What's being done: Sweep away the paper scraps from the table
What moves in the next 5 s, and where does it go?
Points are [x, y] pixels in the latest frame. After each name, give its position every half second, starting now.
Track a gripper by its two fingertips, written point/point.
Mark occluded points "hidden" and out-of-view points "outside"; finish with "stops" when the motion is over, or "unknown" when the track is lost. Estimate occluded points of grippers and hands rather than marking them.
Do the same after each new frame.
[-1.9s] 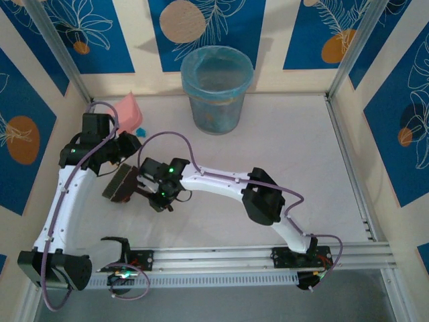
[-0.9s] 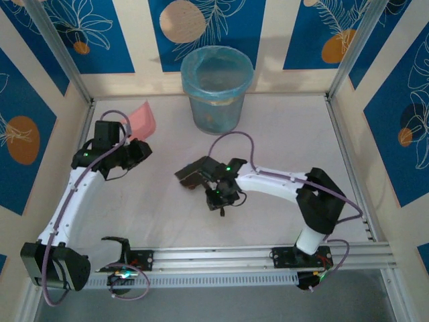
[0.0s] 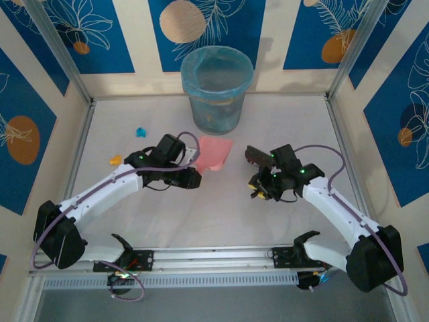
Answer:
pink dustpan: [211, 155] [225, 173] [237, 184] [239, 183] [243, 178] [244, 175] [243, 174] [243, 172] [242, 165] [242, 151] [240, 127]
brown hand brush: [260, 162] [274, 148] [280, 148] [276, 143] [265, 147] [255, 160] [253, 168] [265, 162] [277, 158] [288, 161] [285, 165]
large blue paper scrap: hidden [263, 153] [263, 153] [263, 153] [262, 154] [254, 164] [248, 170] [248, 170] [249, 164] [248, 155] [242, 137]
robot's left gripper: [197, 182]/[200, 183] [203, 195]/[206, 197] [213, 202]/[216, 204] [215, 197]/[218, 199] [220, 193]/[223, 195] [222, 190]/[225, 192] [222, 190]/[225, 193] [221, 190]/[224, 192] [220, 185]/[223, 188] [219, 177]/[222, 179] [220, 153]/[224, 155]
robot's right gripper: [251, 185]/[256, 191] [262, 166]/[265, 173] [272, 164]/[276, 171] [272, 157]/[276, 163] [263, 162]/[268, 168] [255, 176]/[260, 182] [251, 184]/[256, 190] [258, 179]/[262, 185] [269, 176]/[273, 183] [281, 177]/[284, 184] [277, 183]/[281, 190]

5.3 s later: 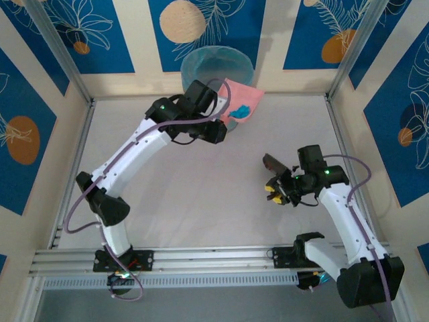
pink dustpan: [237, 103] [229, 84] [224, 67] [220, 70] [218, 64] [215, 54] [213, 48] [210, 45] [179, 68] [133, 103] [115, 117]
brown hand brush: [276, 169] [251, 173] [227, 175] [222, 176] [221, 176] [220, 176] [219, 175] [216, 174] [185, 166] [143, 158] [125, 162]
large blue paper scrap: [240, 112] [231, 90] [221, 73] [212, 79] [210, 75] [207, 66] hidden hidden hidden hidden hidden
robot's left gripper: [218, 133]/[222, 135] [217, 112]/[221, 112] [222, 98]/[225, 96] [223, 98]/[225, 95] [222, 89]/[223, 85] [221, 78]/[220, 74] [219, 69]/[218, 65] [219, 72]/[218, 68] [188, 88]/[189, 86] [144, 140]/[148, 138] [126, 151]/[130, 149]
robot's right gripper: [267, 189]/[272, 195] [246, 196]/[253, 200] [227, 197]/[234, 200] [223, 198]/[230, 201] [223, 199]/[230, 202] [222, 199]/[229, 201] [221, 198]/[228, 201] [220, 198]/[227, 200] [197, 191]/[205, 192] [157, 187]/[163, 185] [141, 188]/[147, 185]

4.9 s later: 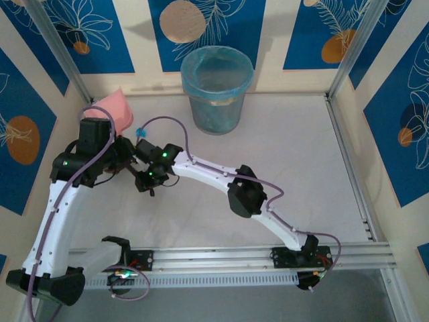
pink dustpan: [112, 115] [127, 125] [129, 127] [133, 130] [163, 138] [198, 157] [217, 174] [226, 180] [232, 180] [237, 176] [242, 173]
brown hand brush: [125, 162] [127, 162] [132, 164] [153, 171] [205, 173] [244, 166] [254, 161] [260, 156] [267, 154] [268, 158] [269, 162]
robot's left gripper: [127, 150]/[131, 147] [135, 158]/[139, 156] [136, 160]/[140, 157] [138, 164]/[142, 162] [160, 166]/[164, 164] [188, 183]/[192, 184] [198, 198]/[201, 199] [205, 198]/[208, 200] [212, 196]/[215, 199] [216, 190]/[219, 192] [218, 187]/[221, 189]
robot's right gripper: [142, 188]/[148, 185] [144, 190]/[150, 187] [148, 192]/[154, 189] [168, 197]/[174, 194] [216, 200]/[223, 200] [241, 190]/[247, 194] [247, 176]/[251, 183] [256, 171]/[259, 178] [268, 166]/[271, 173] [277, 172]/[283, 177] [268, 179]/[275, 184]

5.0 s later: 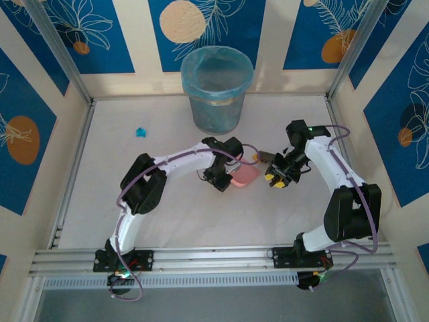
pink dustpan: [242, 173] [241, 171] [241, 170] [241, 168] [237, 148] [232, 118] [227, 89] [224, 71] [227, 50] [224, 42] [222, 43]
brown hand brush: [269, 162] [260, 171] [265, 172] [300, 158] [295, 166] [260, 170] [225, 174] [218, 176] stops
yellow paper scrap: [257, 158] [244, 167] [240, 170] [237, 170] [235, 152] [230, 125] [225, 98] [220, 81] [222, 62] hidden hidden
robot's left gripper: [218, 187]/[221, 189] [220, 186]/[223, 188] [221, 184]/[224, 187] [219, 183]/[222, 186] [214, 170]/[218, 172] [215, 149]/[219, 152] [211, 121]/[216, 122] [219, 104]/[222, 102] [231, 77]/[232, 74] [232, 64]/[232, 60] [232, 68]/[231, 64]
robot's right gripper: [268, 180]/[274, 184] [261, 191]/[267, 195] [264, 191]/[270, 196] [287, 179]/[291, 186] [283, 184]/[287, 191] [256, 196]/[262, 202] [227, 197]/[234, 199] [224, 200]/[231, 201] stops

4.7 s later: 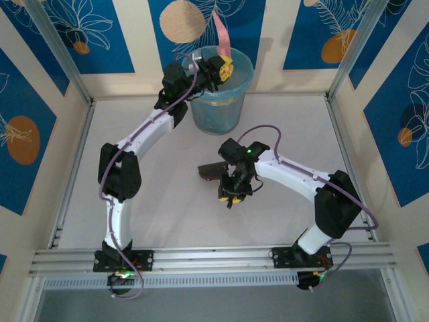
pink dustpan: [223, 41] [222, 44] [189, 67] [161, 88] [153, 100] [146, 112] [146, 117] [149, 120] [165, 122] [200, 126] [219, 133]
brown hand brush: [217, 175] [216, 176] [184, 157] [157, 142] [154, 140] [150, 137] [161, 146] [182, 158] [228, 169] [260, 164] [265, 155]
robot's left gripper: [231, 65]/[231, 61] [231, 70]/[230, 66] [210, 86]/[211, 83] [166, 125]/[169, 123] [152, 145]/[156, 143] [152, 147]/[156, 145] [152, 147]/[156, 145] [155, 154]/[159, 152] [165, 153]/[169, 151] [193, 158]/[197, 159] [200, 157]/[204, 158]
robot's right gripper: [223, 199]/[230, 200] [223, 201]/[230, 202] [197, 186]/[204, 185] [166, 169]/[173, 167] [160, 163]/[166, 162] [161, 162]/[167, 161] [166, 168]/[172, 168] [191, 186]/[198, 185] [233, 198]/[240, 200] [250, 190]/[255, 194] [253, 175]/[257, 181]

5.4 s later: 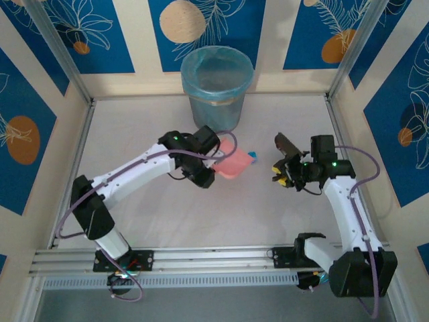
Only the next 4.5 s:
pink dustpan: [231, 161] [235, 184] [236, 179] [238, 174] [237, 168] [238, 152] [240, 135] [249, 105] [237, 80] [232, 58]
brown hand brush: [287, 150] [279, 148] [261, 149] [246, 153] [249, 163] [264, 164] [279, 165] [276, 168] [255, 173] [244, 175]
small blue paper scrap: [251, 157] [251, 157] hidden hidden [244, 166] [244, 155] [243, 144] [251, 117] [228, 89] [224, 70]
robot's left gripper: [205, 181]/[208, 183] [207, 194]/[210, 197] [213, 193]/[216, 196] [214, 188]/[217, 191] [216, 185]/[219, 187] [215, 181]/[218, 183] [213, 167]/[216, 169] [225, 137]/[229, 139] [225, 112]/[230, 112] [232, 91]/[235, 89]
robot's right gripper: [273, 170]/[276, 176] [272, 164]/[276, 171] [254, 161]/[258, 167] [244, 169]/[248, 175] [249, 175]/[252, 182] [270, 167]/[272, 174] [276, 177]/[278, 185] [268, 185]/[271, 192] [248, 197]/[254, 202] [241, 199]/[247, 203]

